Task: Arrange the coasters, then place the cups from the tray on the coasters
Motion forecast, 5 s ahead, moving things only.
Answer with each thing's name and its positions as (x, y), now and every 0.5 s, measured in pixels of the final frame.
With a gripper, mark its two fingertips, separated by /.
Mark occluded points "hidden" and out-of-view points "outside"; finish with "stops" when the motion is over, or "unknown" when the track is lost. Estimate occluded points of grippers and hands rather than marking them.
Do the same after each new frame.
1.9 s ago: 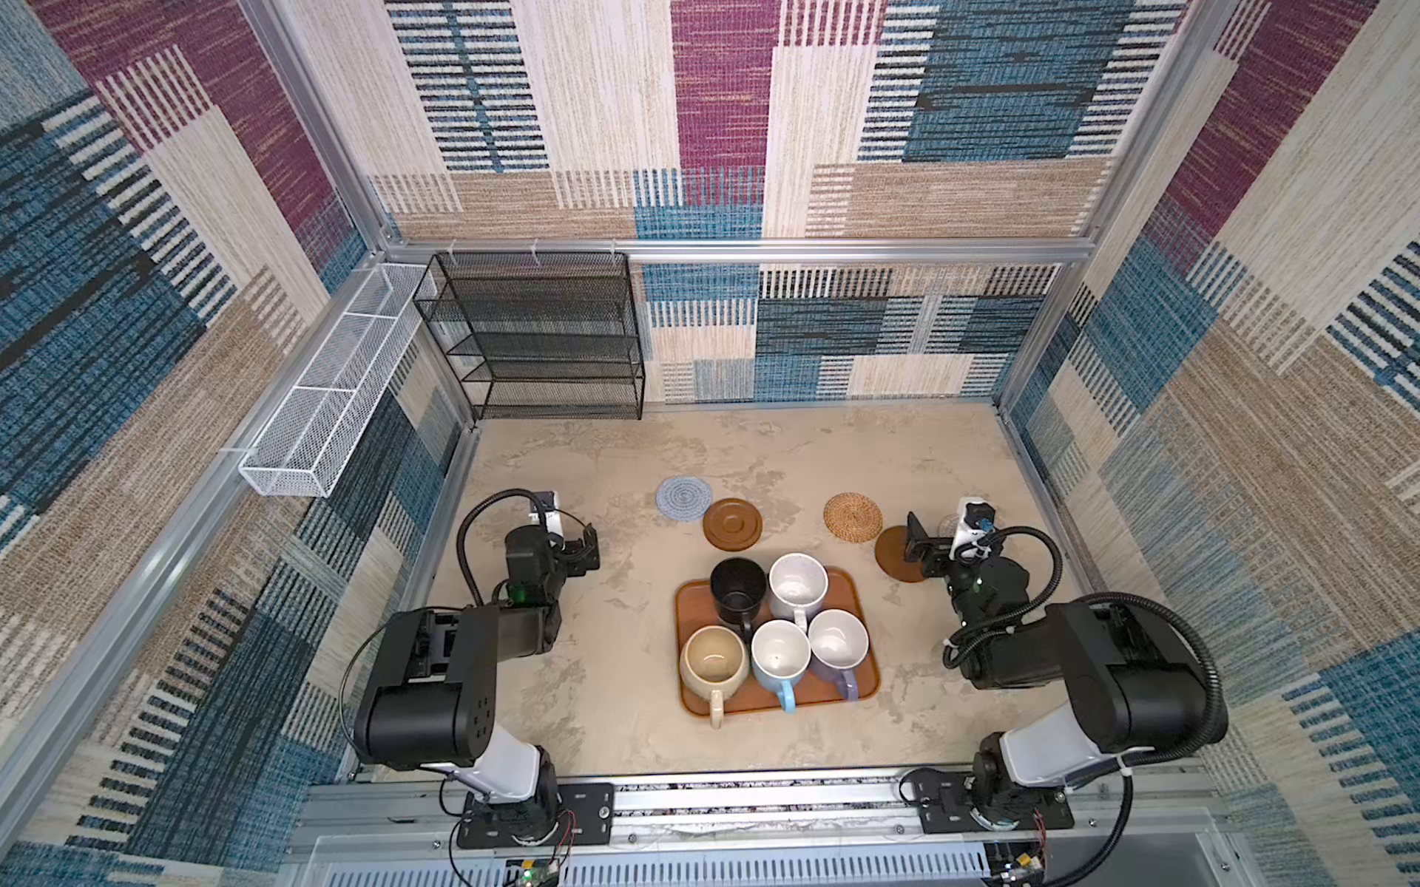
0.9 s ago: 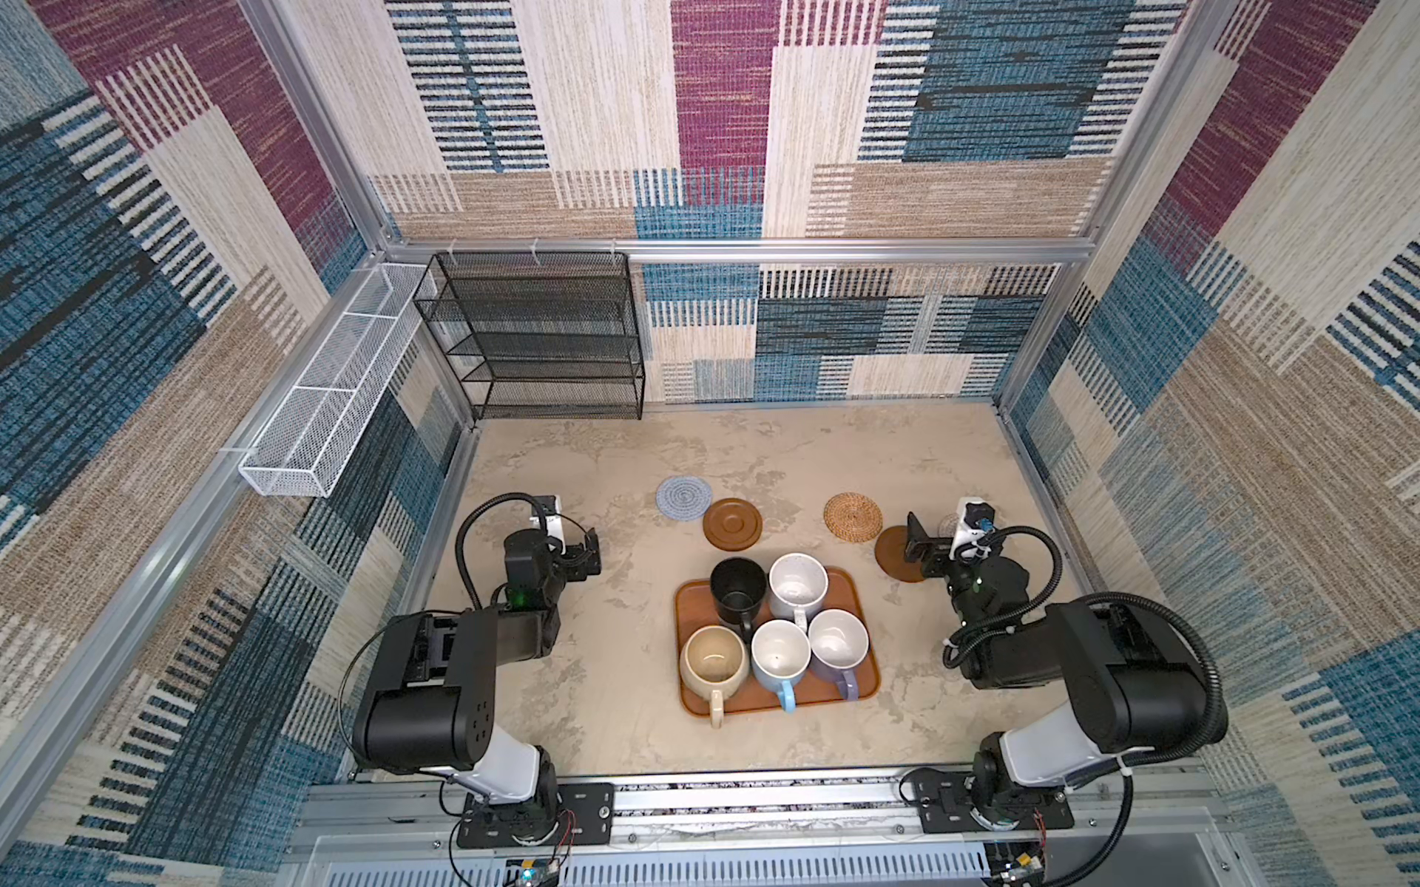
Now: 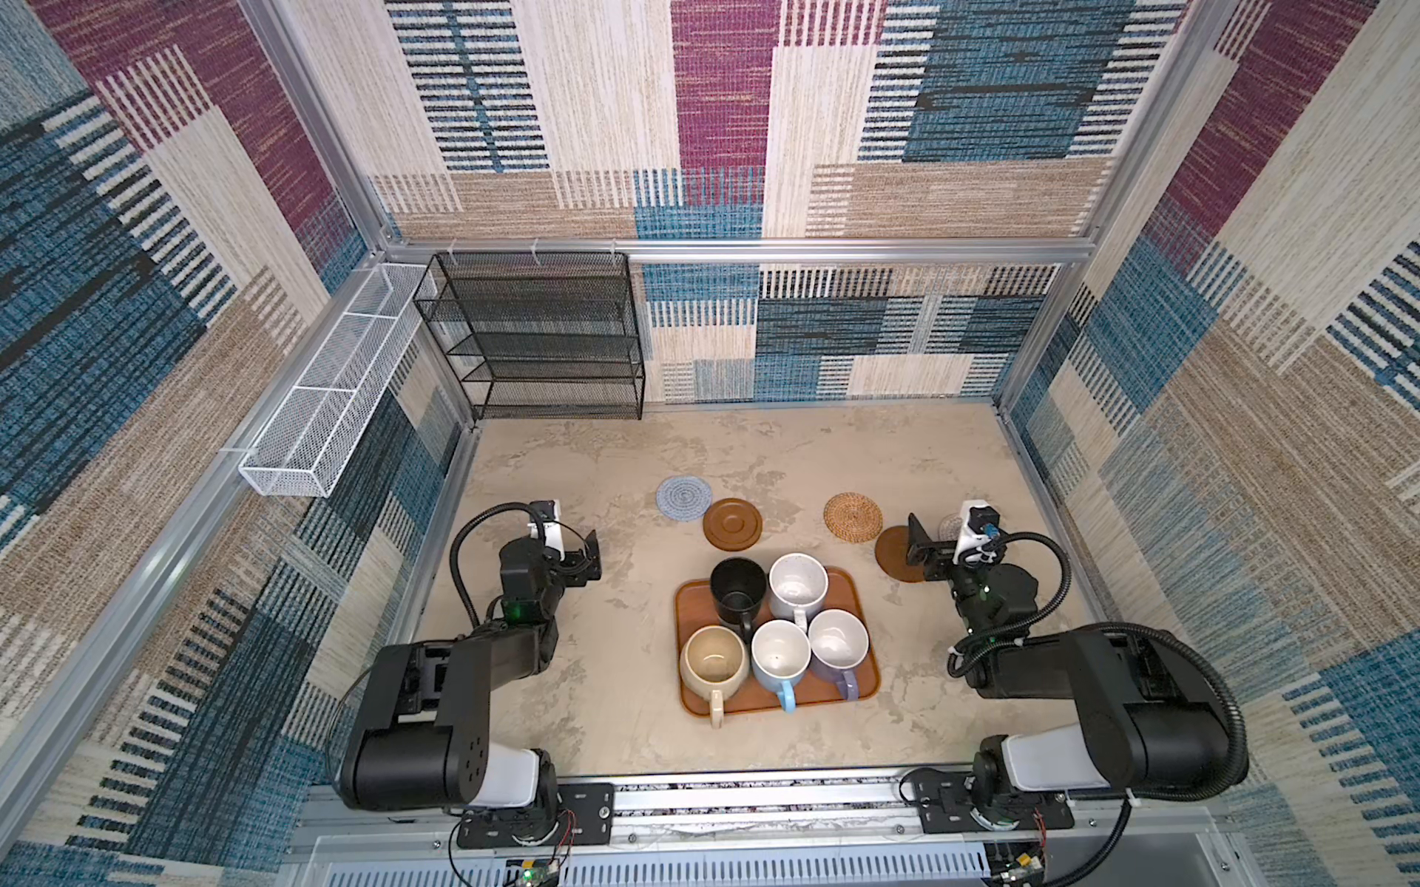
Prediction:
blue-grey knitted coaster: (683, 497) (683, 497) (683, 497) (683, 497) (683, 497) (682, 498) (665, 506) (648, 515) stops
robot's left gripper: (539, 535)/(594, 534) (537, 510)/(589, 499) (573, 504)/(610, 481) (631, 495)/(673, 483) (646, 495)/(684, 487) (656, 499)/(687, 496) (633, 514)/(656, 510) (611, 528)/(634, 525) (614, 525)/(641, 518) (606, 499)/(655, 488) (669, 502)/(709, 497)
robot's right gripper: (913, 516)/(971, 513) (922, 486)/(975, 487) (928, 475)/(972, 491) (879, 440)/(925, 448) (772, 475)/(813, 458) (757, 487)/(796, 468) (754, 489)/(795, 469) (755, 486)/(797, 467) (752, 487)/(793, 467) (755, 478)/(798, 457) (781, 470)/(829, 454)

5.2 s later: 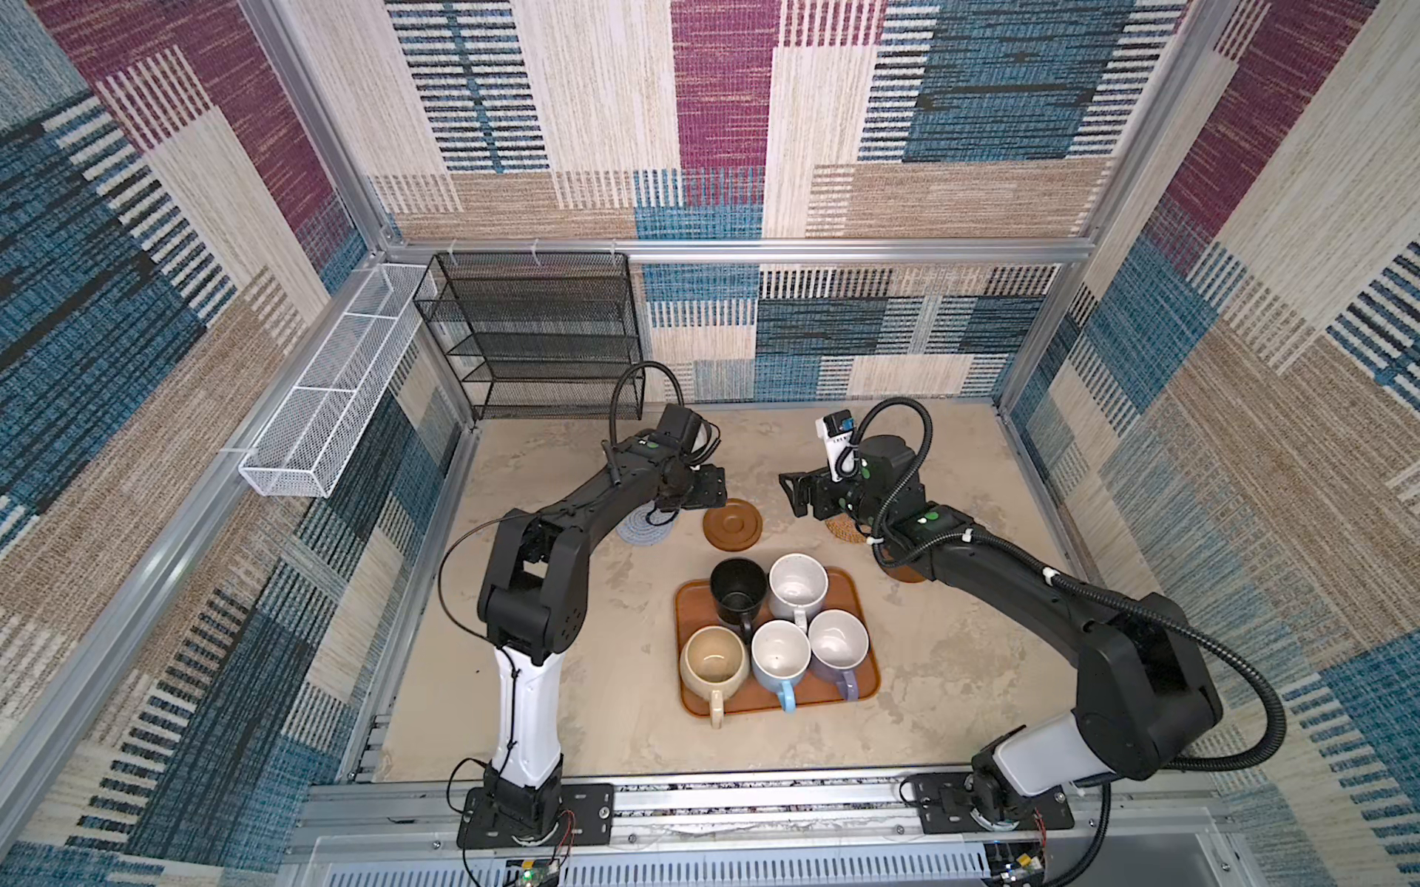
tan woven coaster: (852, 517) (852, 517) (852, 517) (852, 517) (852, 517) (852, 517) (852, 517) (852, 517) (844, 513) (819, 509) (796, 512)
robot's right gripper: (780, 477)/(826, 462) (777, 487)/(822, 470) (779, 487)/(825, 471) (781, 487)/(828, 471) (781, 488)/(828, 471) (782, 480)/(830, 462) (798, 479)/(849, 469) (841, 477)/(876, 480) (839, 511)/(857, 513) (801, 506)/(815, 506) (779, 506)/(793, 505)

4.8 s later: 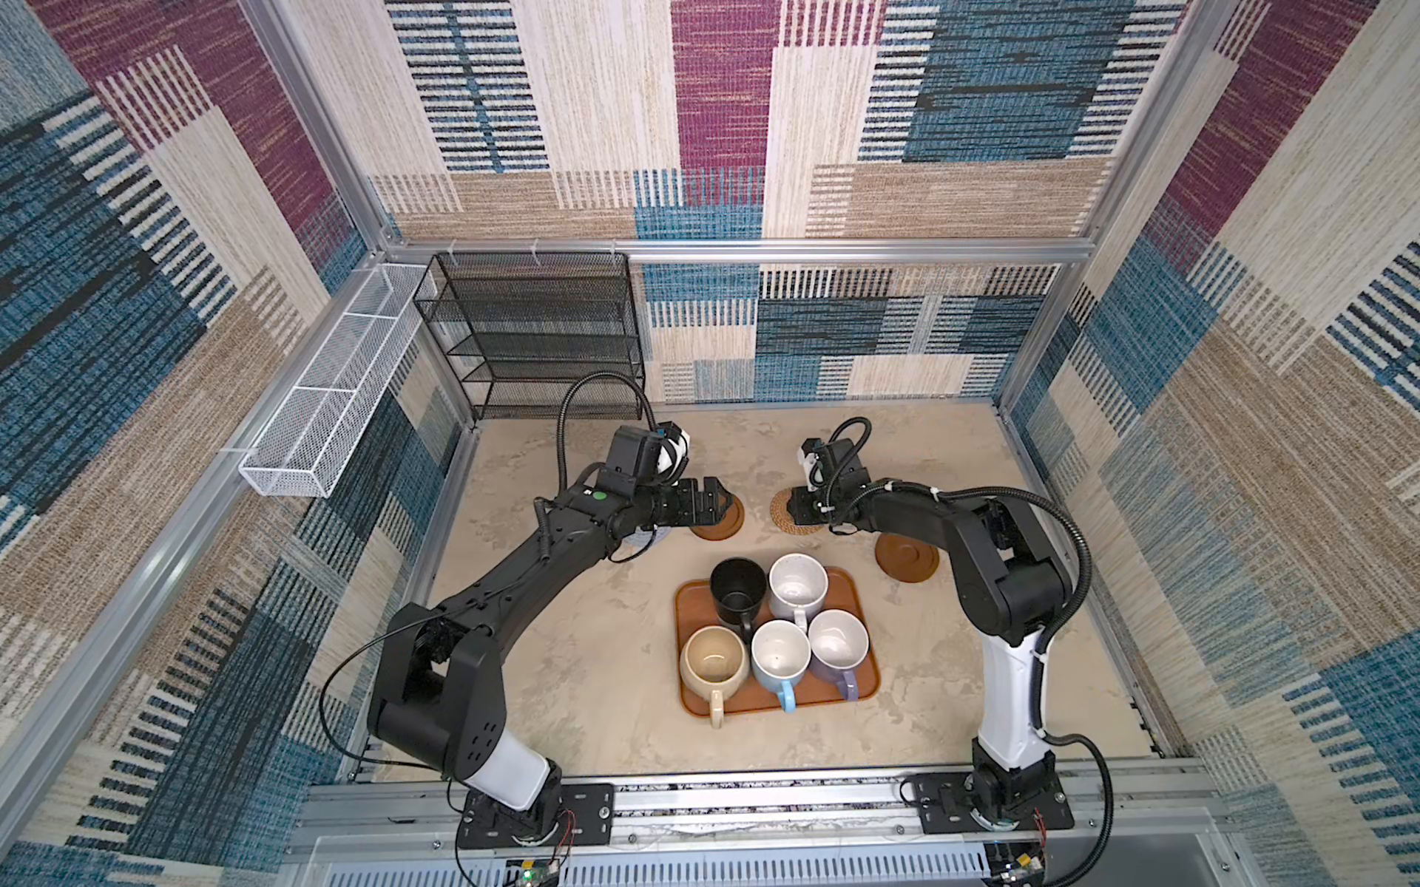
dark brown flat coaster: (905, 552) (905, 552) (905, 552) (905, 552) (905, 552) (905, 552) (905, 552) (896, 544) (874, 526) (862, 519) (854, 512)
robot's left gripper: (683, 503)/(731, 500) (681, 509)/(730, 505) (677, 509)/(727, 504) (675, 495)/(725, 490) (721, 491)/(767, 489) (772, 491)/(820, 496) (774, 497)/(822, 501) (771, 494)/(820, 499) (767, 489)/(817, 493) stops
robot's right gripper: (787, 508)/(802, 507) (777, 506)/(791, 505) (777, 494)/(794, 492) (785, 474)/(833, 470) (827, 485)/(881, 485) (886, 507)/(927, 519) (876, 537)/(907, 546) (864, 533)/(893, 541) (837, 511)/(863, 517) (822, 504)/(848, 509) (812, 487)/(854, 495)

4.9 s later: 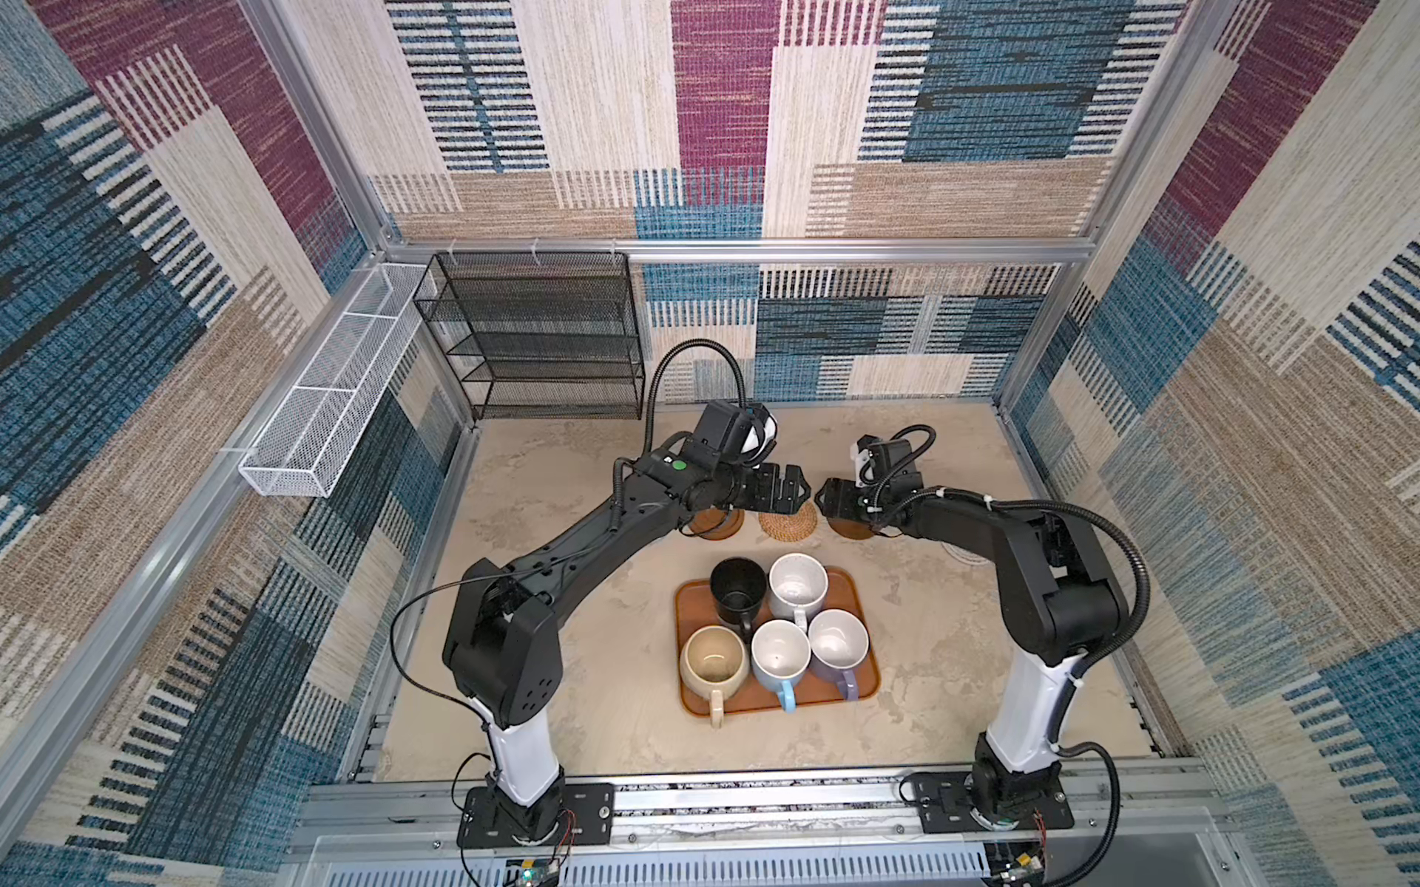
whitish patterned coaster: (965, 539) hidden hidden (965, 539) (962, 535) (946, 524) (923, 515) stops
robot's left gripper: (758, 488)/(810, 493) (742, 493)/(795, 499) (747, 519)/(797, 524) (753, 534)/(799, 537) (797, 505)/(841, 509) (790, 510)/(839, 518) (782, 513)/(831, 521) (780, 514)/(830, 522) (758, 515)/(809, 523) (691, 528)/(746, 526) (684, 553)/(729, 548)
robot's right gripper: (816, 497)/(851, 504) (835, 470)/(883, 478) (912, 469)/(957, 487) (931, 522)/(960, 536) (944, 530)/(971, 543) (923, 516)/(946, 526) (901, 509)/(924, 516) (893, 507)/(922, 515) (893, 477)/(945, 489) (882, 505)/(923, 512) (830, 530)/(862, 521)

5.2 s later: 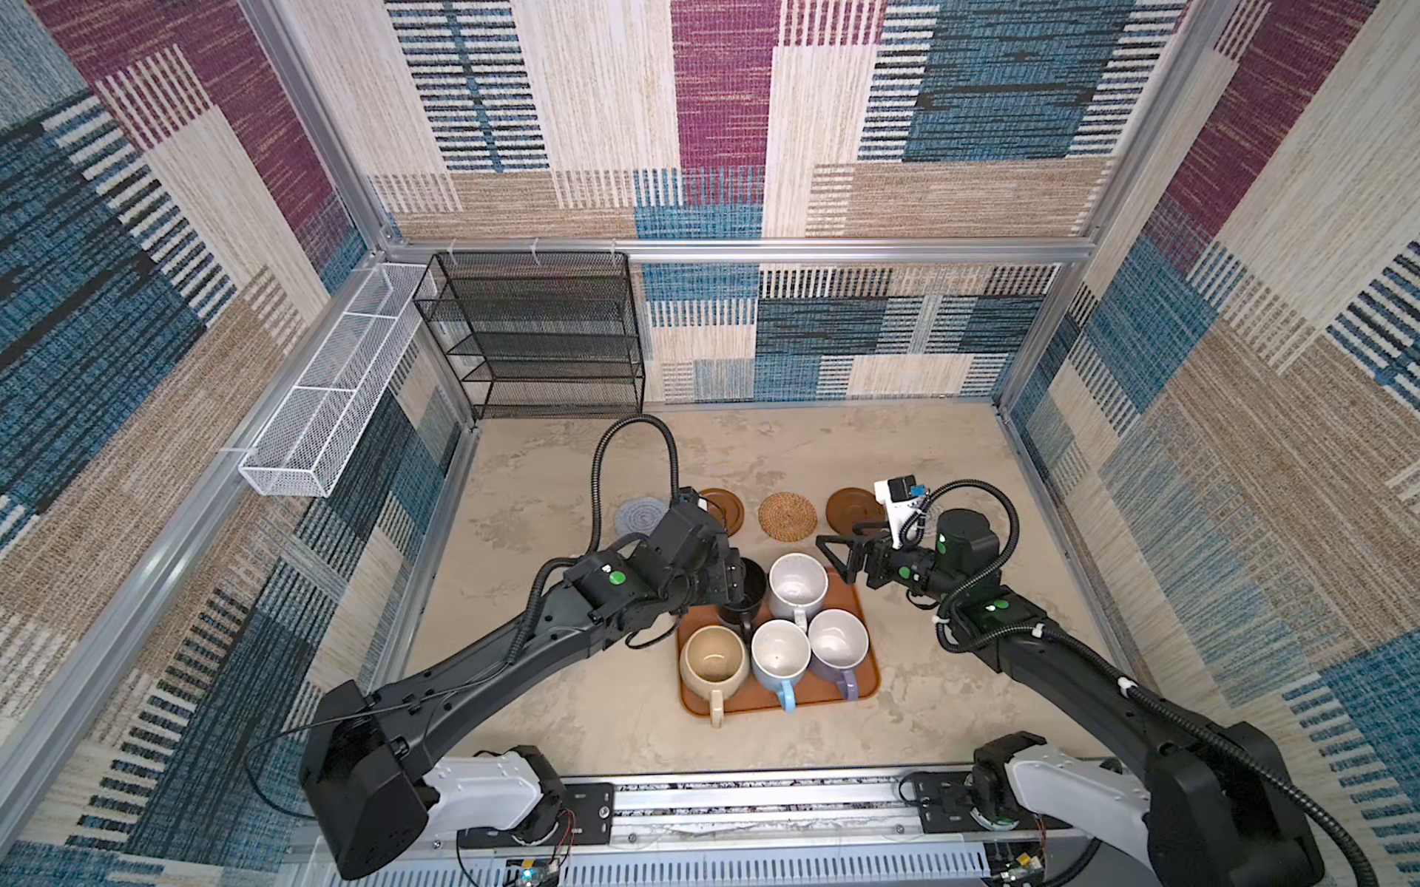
black mug: (739, 592) (739, 592) hidden hidden hidden hidden hidden hidden (731, 545) (695, 518) (659, 490)
robot's left gripper: (697, 574)/(744, 570) (716, 607)/(744, 601) (730, 615)/(752, 611) (738, 618)/(759, 615) (739, 620)/(757, 617) (743, 618)/(751, 616) (735, 615)/(743, 614) (730, 599)/(739, 598) (703, 572)/(712, 571) (653, 533)/(661, 532) (648, 524)/(656, 524)
robot's right gripper: (817, 540)/(851, 528) (818, 543)/(854, 529) (822, 538)/(861, 526) (825, 538)/(865, 528) (825, 538)/(867, 528) (826, 538)/(867, 528) (823, 540)/(862, 529) (807, 554)/(842, 534) (788, 546)/(824, 524) (731, 527)/(771, 510) (718, 522)/(761, 506)

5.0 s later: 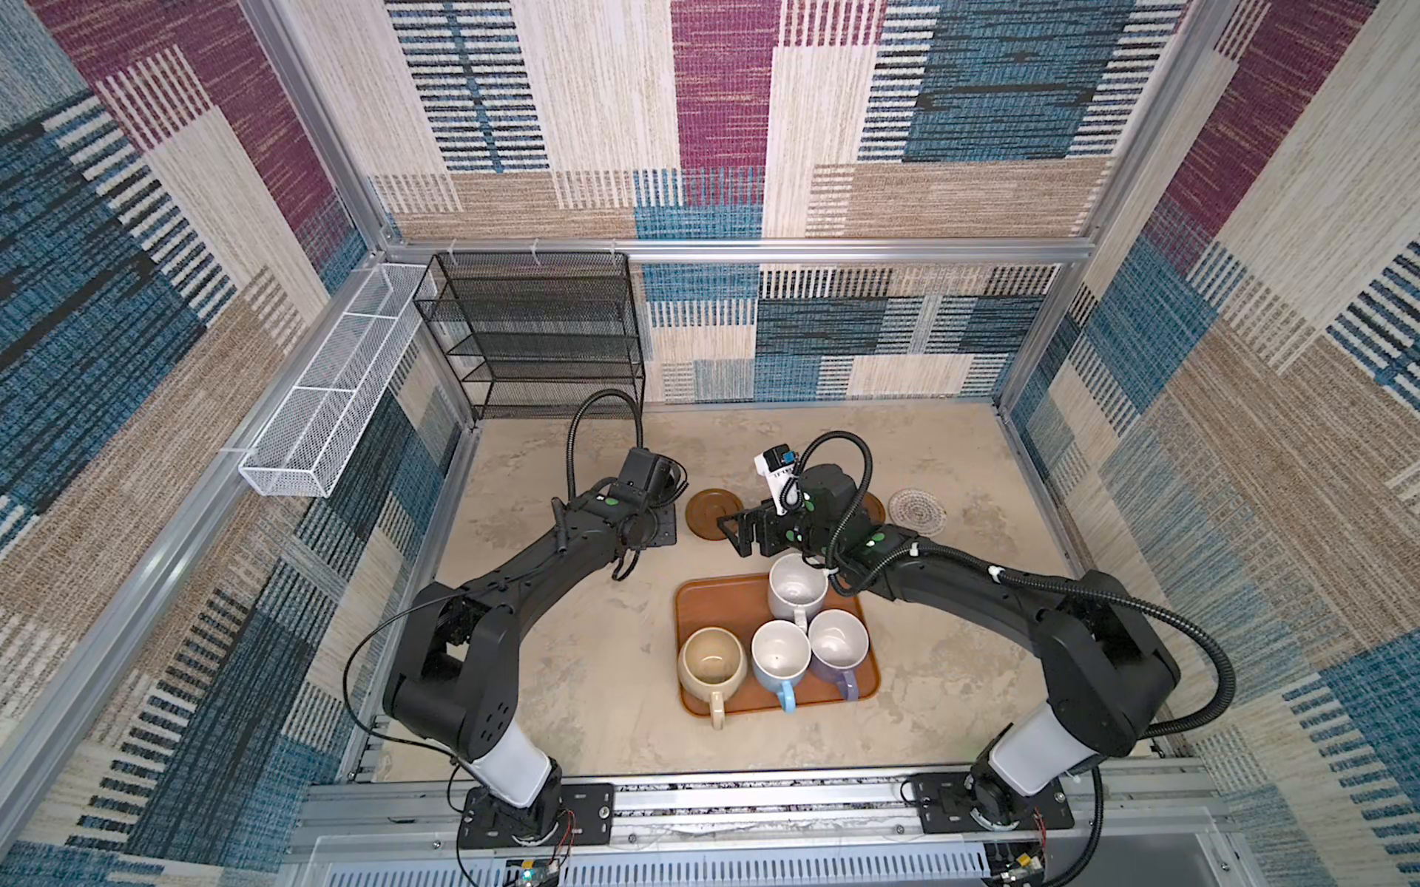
robot's left gripper: (648, 524)/(656, 524) (641, 527)/(649, 526) (636, 526)/(647, 525) (618, 520)/(661, 514) (627, 530)/(677, 522) (685, 564)/(725, 566) (711, 575)/(753, 580) (722, 576)/(763, 580) (727, 573)/(768, 576) (726, 572)/(766, 574) (719, 566)/(760, 566)
robot's right gripper: (718, 522)/(761, 506) (726, 527)/(770, 511) (727, 529)/(771, 512) (734, 526)/(780, 509) (780, 530)/(833, 521) (802, 579)/(843, 571) (790, 604)/(827, 595) (788, 610)/(823, 601) (791, 608)/(818, 601) stops

